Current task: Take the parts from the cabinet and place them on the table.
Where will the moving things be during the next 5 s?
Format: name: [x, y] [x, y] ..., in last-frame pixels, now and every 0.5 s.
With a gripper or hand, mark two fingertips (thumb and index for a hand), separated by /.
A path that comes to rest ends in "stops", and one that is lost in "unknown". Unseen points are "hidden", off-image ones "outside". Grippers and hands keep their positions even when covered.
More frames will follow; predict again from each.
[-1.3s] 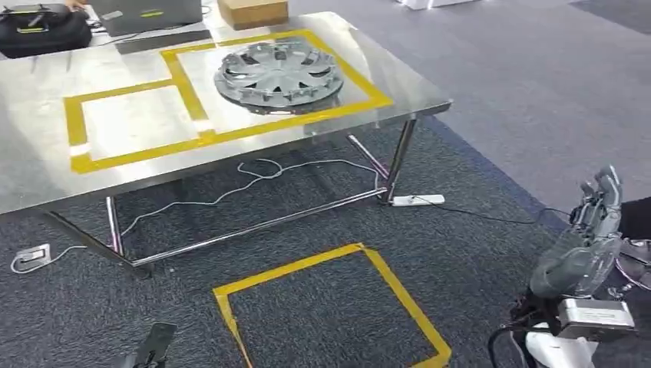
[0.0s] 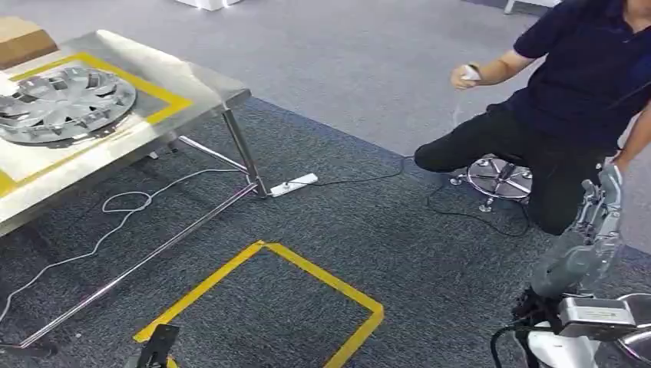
left black gripper: [168, 327]/[155, 334] [168, 328]/[154, 335] [156, 341]/[143, 348] [155, 342]/[143, 349] [159, 341]/[146, 348] [162, 343]/[150, 350] [165, 346]/[153, 353] [182, 348]/[169, 355] [196, 344]/[184, 351] [203, 344]/[191, 351] [213, 348]/[201, 355]
right robot hand: [587, 183]/[611, 166] [582, 184]/[605, 166] [578, 276]/[596, 261] outside outside outside outside outside outside outside outside
human hand on the left: [466, 69]/[471, 84] [375, 93]/[375, 105] [313, 111]/[311, 119] [273, 115]/[271, 123] [224, 122]/[222, 129] [166, 132]/[165, 140] [116, 136]/[116, 144] [62, 154]/[62, 163] [29, 163]/[29, 172] outside outside
human hand on the right: [605, 168]/[612, 179] [544, 142]/[550, 156] [480, 119]/[487, 133] [423, 113]/[429, 125] [361, 112]/[368, 123] [296, 112]/[303, 122] [249, 114]/[257, 124] [198, 120]/[206, 130] [149, 129]/[160, 138] [95, 143]/[107, 149] [41, 154]/[50, 160]

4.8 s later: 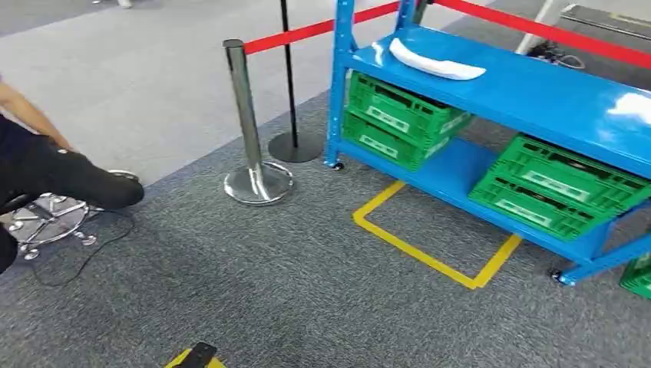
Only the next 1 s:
left black gripper: [206, 345]/[194, 352] [220, 353]/[207, 360] [219, 357]/[206, 364]
human hand on the right: [63, 146]/[73, 152] [18, 161]/[27, 167] outside

